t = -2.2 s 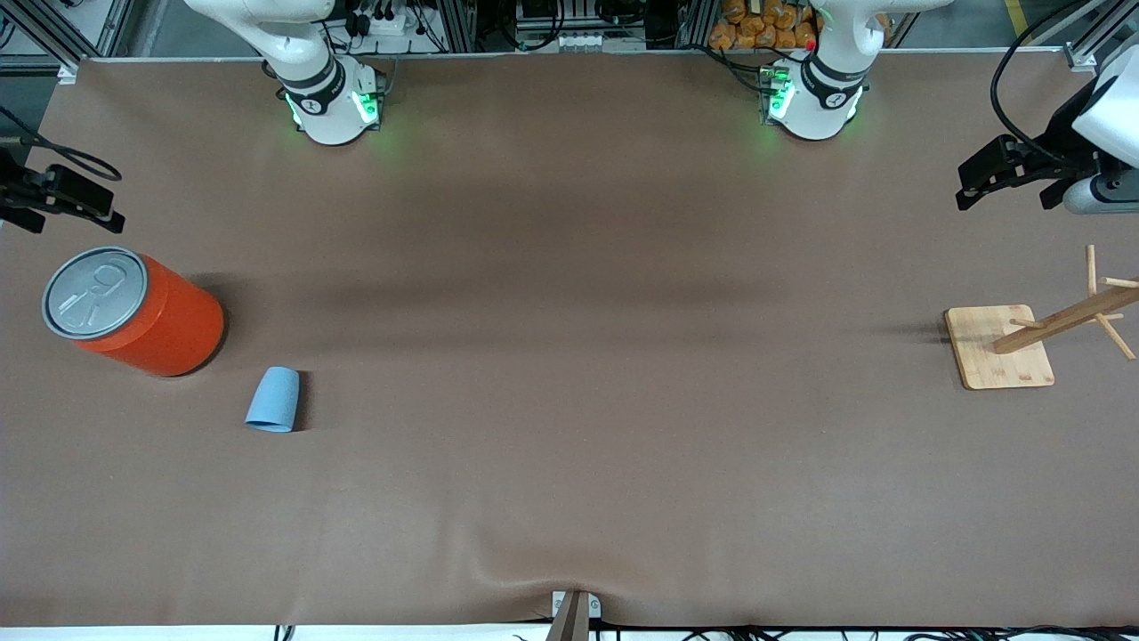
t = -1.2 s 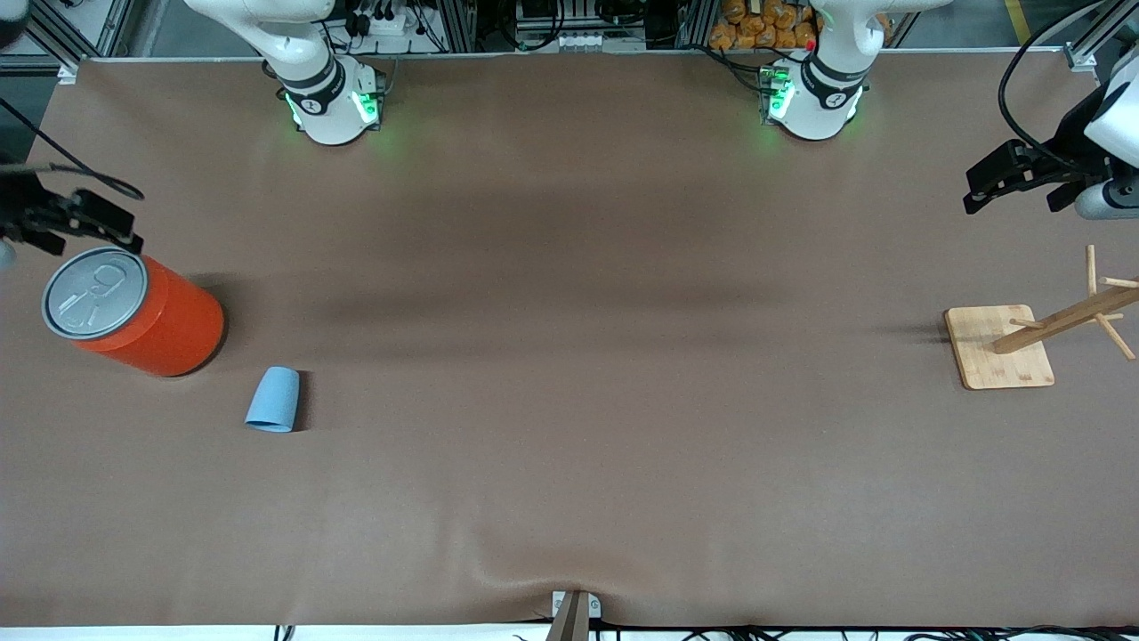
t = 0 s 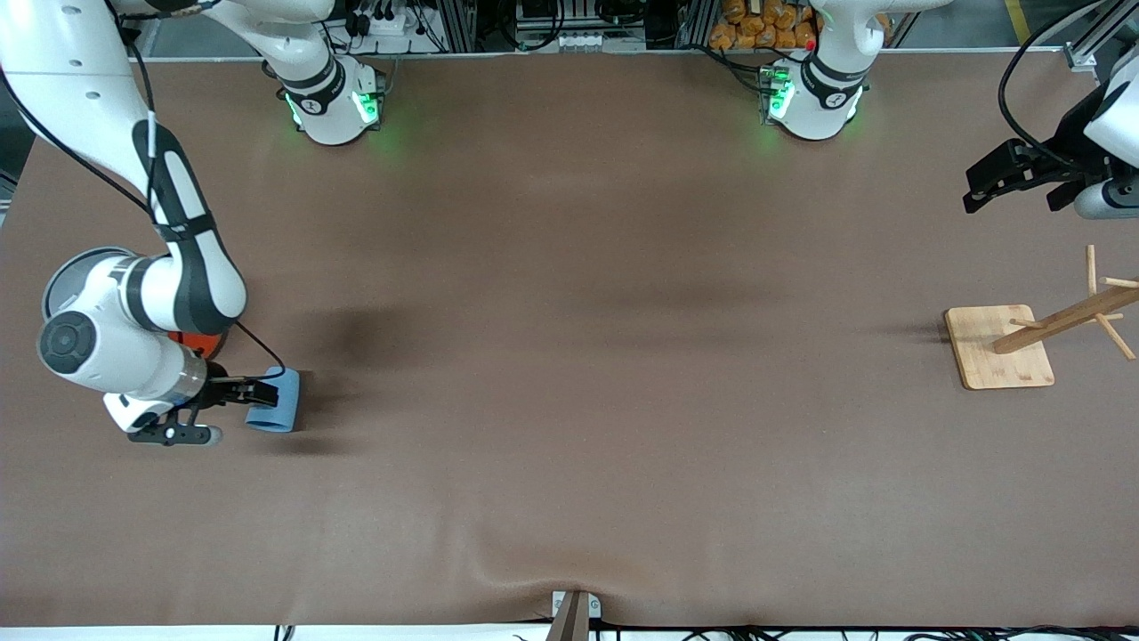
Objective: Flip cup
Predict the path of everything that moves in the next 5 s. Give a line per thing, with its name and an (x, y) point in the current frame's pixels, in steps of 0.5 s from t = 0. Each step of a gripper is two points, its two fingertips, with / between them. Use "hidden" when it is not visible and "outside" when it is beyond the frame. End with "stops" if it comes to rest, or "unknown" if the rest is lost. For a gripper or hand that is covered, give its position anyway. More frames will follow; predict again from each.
light blue cup: (274, 399) (281, 399) (283, 399) (279, 399) (255, 391) (344, 386) (454, 381) (528, 358) (548, 339) stops
robot's left gripper: (969, 207)/(1046, 204) (969, 207)/(1046, 204) (971, 207)/(1048, 204) (971, 207)/(1048, 204) (971, 207)/(1048, 203) (979, 207)/(1056, 203) (978, 208)/(1054, 203) (976, 209)/(1052, 205) (935, 222)/(1005, 220) (838, 260)/(890, 263) (727, 289)/(763, 286)
robot's right gripper: (225, 401)/(272, 402) (254, 406)/(301, 405) (258, 405)/(304, 403) (265, 404)/(303, 402) (237, 401)/(279, 394) (250, 413)/(293, 391) (421, 403)/(453, 370) (531, 375)/(542, 337) (556, 353)/(558, 317) (550, 358)/(551, 323) (549, 364)/(550, 322)

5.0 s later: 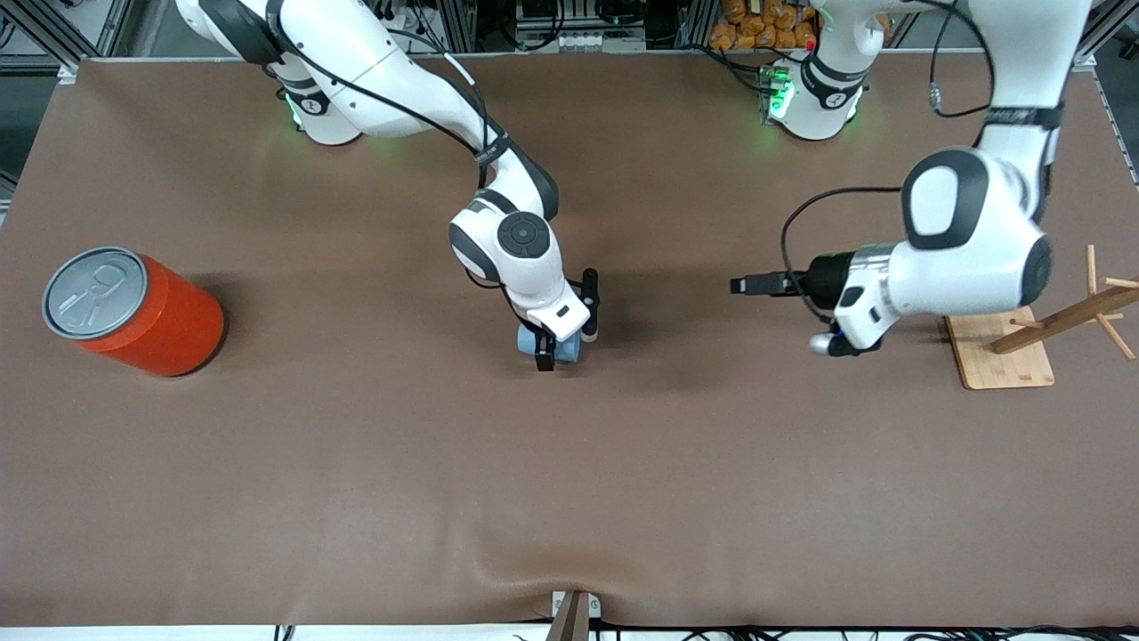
light blue cup: (550, 344) (548, 342) (548, 342) (548, 342) (548, 342) (549, 342) (567, 359) (637, 380) (741, 390) (801, 375) (825, 343)
robot's left gripper: (731, 288)/(767, 286) (673, 310)/(690, 302) (618, 330)/(627, 327) (590, 333)/(599, 336) (570, 339)/(580, 342) (556, 343)/(563, 345) (561, 362)/(562, 362) (608, 377)/(610, 377) (747, 395)/(750, 395) (795, 376)/(798, 376) (816, 344)/(819, 344)
robot's right gripper: (549, 364)/(550, 322) (529, 336)/(535, 289) (431, 351)/(459, 300) (272, 367)/(326, 330) (121, 288)/(189, 269) (43, 245)/(114, 240) (39, 228)/(111, 227) (20, 224)/(96, 224) (32, 215)/(105, 218) stops

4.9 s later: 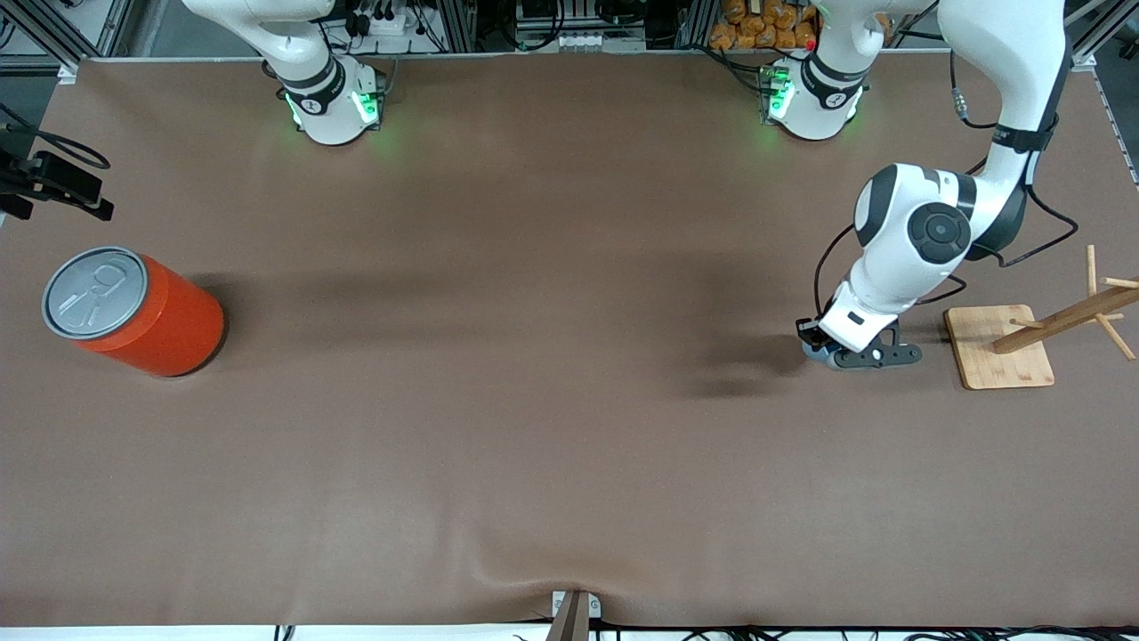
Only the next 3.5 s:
robot's left gripper: (815, 347)/(818, 347) (821, 343)/(824, 343) (831, 345)/(834, 344) (830, 343)/(837, 342) (830, 339)/(872, 332) (879, 311)/(941, 300) (948, 244)/(1024, 230) (1002, 240)/(1077, 227)

